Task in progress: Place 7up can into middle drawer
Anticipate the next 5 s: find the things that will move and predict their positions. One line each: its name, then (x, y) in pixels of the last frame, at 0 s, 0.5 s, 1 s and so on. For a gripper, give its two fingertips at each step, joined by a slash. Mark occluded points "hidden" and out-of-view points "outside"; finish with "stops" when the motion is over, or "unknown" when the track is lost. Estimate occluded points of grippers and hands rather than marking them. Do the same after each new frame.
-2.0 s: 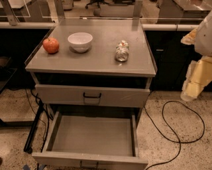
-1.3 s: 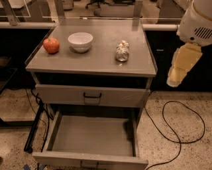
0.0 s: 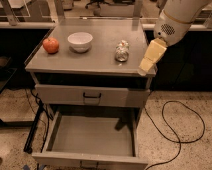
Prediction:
robot gripper with yellow fingers: (142, 73)/(165, 40) (138, 67)/(164, 40) (133, 61)/(163, 41) (129, 56)/(162, 41) (123, 54)/(158, 41) (117, 51)/(152, 40) (113, 48)/(148, 39) (110, 47)/(144, 40) (107, 47)/(141, 41) (107, 48)/(139, 43) (107, 49)/(136, 45)

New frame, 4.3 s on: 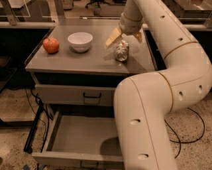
silver and green 7up can: (122, 51) (122, 51) (122, 51) (122, 51) (122, 51) (124, 51) (125, 48) (127, 46) (129, 47) (131, 50) (136, 55)
robot gripper with yellow fingers: (106, 47)/(140, 42) (107, 49)/(137, 45) (108, 51)/(135, 47) (110, 52)/(131, 49) (113, 53)/(129, 50) (115, 54)/(130, 50) (116, 50)/(131, 46) (118, 47)/(132, 43) (120, 48)/(133, 44) (122, 51)/(136, 47) (127, 56)/(140, 52)

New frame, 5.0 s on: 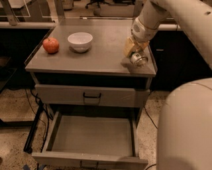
silver and green 7up can: (136, 55) (136, 59) (136, 65) (136, 71) (133, 76) (128, 82) (122, 91) (118, 99) (116, 106) (114, 112) (115, 118)
robot gripper with yellow fingers: (127, 56)/(140, 52) (126, 60)/(140, 55) (125, 65)/(139, 60) (125, 71)/(138, 65) (122, 75)/(135, 69) (116, 82)/(130, 76) (110, 91)/(124, 85) (107, 99)/(120, 93) (105, 105)/(118, 99) (104, 111)/(117, 106) (106, 116)/(118, 111)

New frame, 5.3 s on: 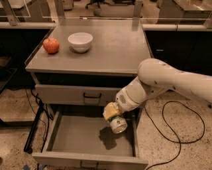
silver and green 7up can: (116, 121) (114, 125) (111, 132) (111, 134) (111, 139) (111, 140) (111, 145) (110, 146) (110, 146) (108, 145) (107, 143)
robot gripper with yellow fingers: (106, 119)/(118, 115) (104, 123)/(116, 119) (103, 130)/(114, 126) (103, 132)/(114, 128) (103, 136)/(115, 134) (103, 137)/(115, 136) (104, 141)/(116, 140) (103, 142)/(115, 142) (103, 142)/(115, 142) (102, 141)/(114, 142) (101, 139)/(113, 140)

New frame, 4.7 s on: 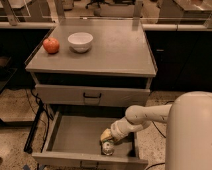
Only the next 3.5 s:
silver and green 7up can: (108, 145) (106, 143) (105, 143) (105, 144) (105, 144) stops
robot gripper with yellow fingers: (102, 141)/(114, 142) (100, 139)/(112, 140) (99, 139)/(111, 140) (99, 140)/(111, 142) (98, 140)/(111, 142) (98, 140)/(111, 142) stops

